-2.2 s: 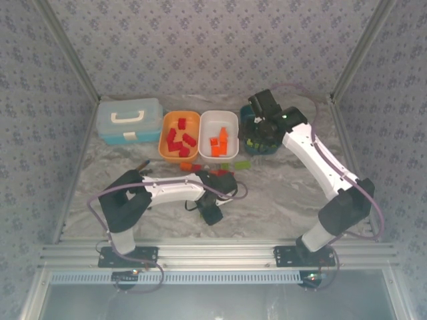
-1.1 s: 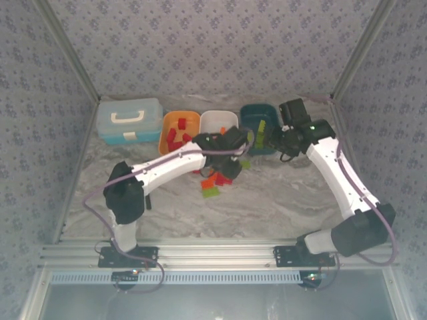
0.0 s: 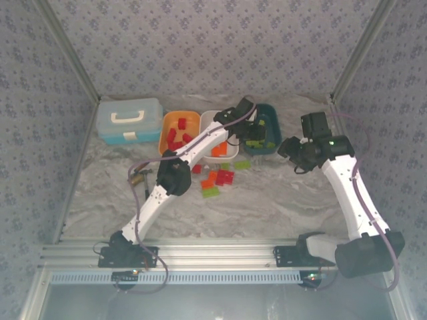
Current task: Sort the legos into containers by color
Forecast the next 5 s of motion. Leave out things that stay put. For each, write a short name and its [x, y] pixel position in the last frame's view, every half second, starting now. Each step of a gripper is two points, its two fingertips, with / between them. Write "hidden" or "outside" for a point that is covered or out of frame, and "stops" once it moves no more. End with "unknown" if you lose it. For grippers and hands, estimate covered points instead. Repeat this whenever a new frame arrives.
long green lego brick: [210, 192] [210, 192] [210, 192] [210, 192] [211, 192] [214, 191] [245, 141] [249, 115] [250, 120] [252, 122] [253, 123]
robot's left gripper: [252, 137]/[262, 137] [250, 128]/[263, 126] [184, 148]/[200, 142] [141, 188]/[159, 176] [142, 190]/[161, 178] [142, 190]/[161, 178] [156, 181]/[176, 172] [164, 172]/[183, 165] [166, 165]/[186, 159] [173, 169]/[192, 166] [194, 184]/[209, 192]
robot's right gripper: [283, 153]/[295, 161] [277, 155]/[291, 162] [226, 178]/[241, 176] [201, 197]/[221, 190] [203, 196]/[221, 191] [208, 193]/[221, 190] [237, 135]/[251, 139] [247, 107]/[255, 116] [244, 112]/[251, 124] [244, 104]/[253, 120] [237, 123]/[255, 132]

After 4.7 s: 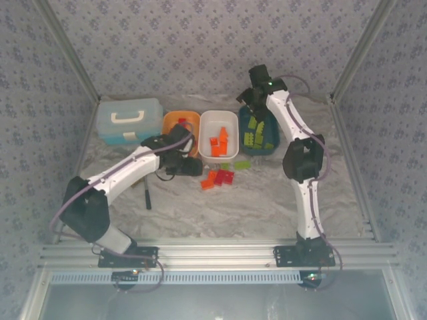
robot's left gripper: [181, 172]/[197, 172] [196, 178]/[211, 189] [202, 181]/[212, 191] [201, 184]/[208, 191] [210, 144]/[220, 147] [210, 141]/[219, 142] [205, 144]/[217, 146] [194, 178]/[209, 187] [202, 186]/[211, 191] [200, 183]/[206, 186] [209, 144]/[215, 146]
robot's right gripper: [242, 104]/[254, 117] [250, 140]/[268, 149] [263, 139]/[282, 149] [264, 140]/[283, 150] [257, 143]/[276, 150] [257, 145]/[277, 152] [259, 146]/[278, 153] [260, 148]/[279, 155] stops

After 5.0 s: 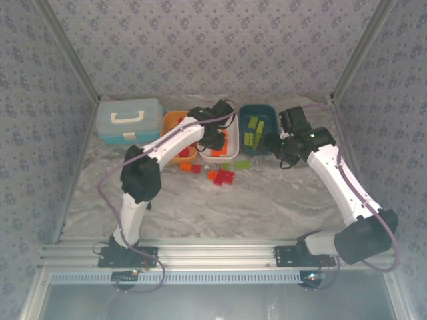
long green lego brick: [242, 165] [242, 165] [242, 165] [242, 165] [242, 165] hidden hidden hidden hidden [270, 137] [269, 137]
robot's left gripper: [209, 144]/[215, 146] [204, 147]/[212, 150] [201, 142]/[216, 145] [175, 159]/[192, 156] [167, 167]/[184, 164] [167, 167]/[184, 163] [167, 167]/[184, 163] [173, 164]/[190, 160] [178, 159]/[194, 155] [191, 163]/[207, 162] [202, 179]/[216, 182]
robot's right gripper: [262, 148]/[280, 156] [263, 149]/[281, 157] [252, 160]/[271, 164] [241, 175]/[261, 175] [234, 166]/[253, 164] [235, 165]/[252, 164] [239, 168]/[252, 167] [257, 130]/[269, 137] [269, 116]/[272, 129] [268, 126]/[269, 138] [268, 124]/[268, 139]

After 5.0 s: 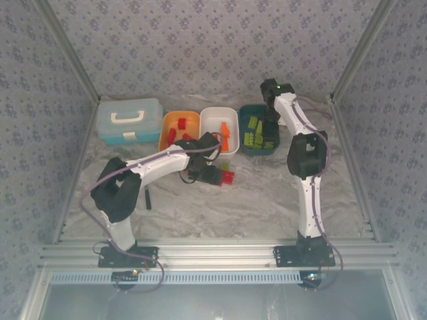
long red lego brick: [220, 177] hidden hidden hidden hidden hidden hidden hidden [192, 129] stops
robot's left gripper: [201, 179]/[216, 182] [211, 181]/[223, 185] [212, 183]/[224, 187] [215, 182]/[224, 185] [215, 183]/[222, 186] [211, 173]/[219, 175] [188, 133]/[196, 132] [190, 121]/[196, 120] [189, 130]/[195, 128] [187, 132]/[196, 129] [181, 132]/[194, 127]
robot's right gripper: [268, 124]/[268, 140] [271, 107]/[275, 125] [252, 123]/[274, 135] [265, 155]/[289, 164] [266, 153]/[289, 163] [260, 153]/[282, 162] [234, 157]/[254, 162] [226, 151]/[246, 156] [228, 152]/[247, 156] [230, 153]/[249, 158] [227, 164]/[246, 163]

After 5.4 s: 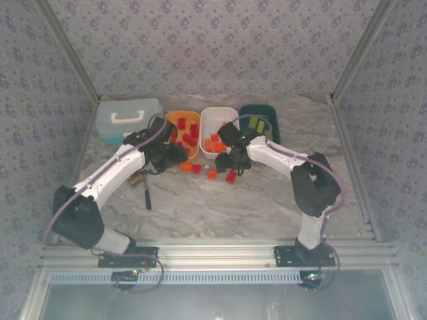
robot's left gripper: [168, 166]/[182, 159] [160, 175]/[175, 169] [159, 177]/[174, 171] [162, 177]/[176, 171] [176, 175]/[191, 172] [190, 173]/[205, 173] [204, 173]/[220, 175] [206, 174]/[222, 178] [203, 171]/[219, 175] [202, 169]/[215, 172] [209, 172]/[215, 174]
robot's right gripper: [221, 169]/[238, 167] [218, 165]/[232, 164] [223, 167]/[231, 167] [233, 171]/[241, 171] [249, 129]/[256, 131] [246, 124]/[253, 127] [244, 124]/[256, 129] [249, 123]/[263, 128] [252, 138]/[266, 143] [246, 141]/[261, 147] [256, 150]/[270, 159]

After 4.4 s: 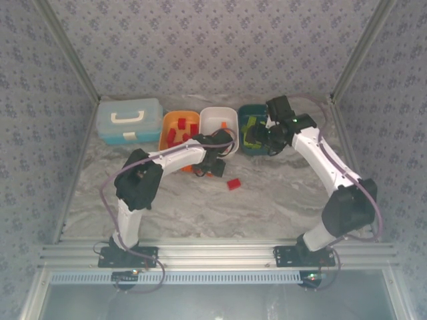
red lego brick: [234, 184] [234, 184] [234, 184] [234, 184] [234, 184] [234, 184] [234, 184] hidden [233, 184] [224, 175] [183, 135]
small orange lego brick: [209, 173] hidden hidden hidden hidden [215, 129] hidden [215, 129] stops
robot's left gripper: [202, 168]/[216, 172] [208, 172]/[215, 174] [208, 160]/[215, 162] [213, 123]/[220, 123] [210, 127]/[217, 126] [208, 127]/[220, 126] [209, 152]/[224, 155] [222, 180]/[236, 191] [230, 181]/[235, 185] [227, 173]/[233, 176] [191, 131]/[198, 131]
robot's right gripper: [249, 140]/[265, 146] [254, 151]/[268, 160] [256, 150]/[270, 159] [246, 146]/[260, 154] [244, 148]/[258, 156] [241, 159]/[258, 164] [246, 175]/[263, 177] [265, 169]/[280, 179] [268, 170]/[282, 182] [269, 165]/[282, 178] [244, 145]/[259, 153]

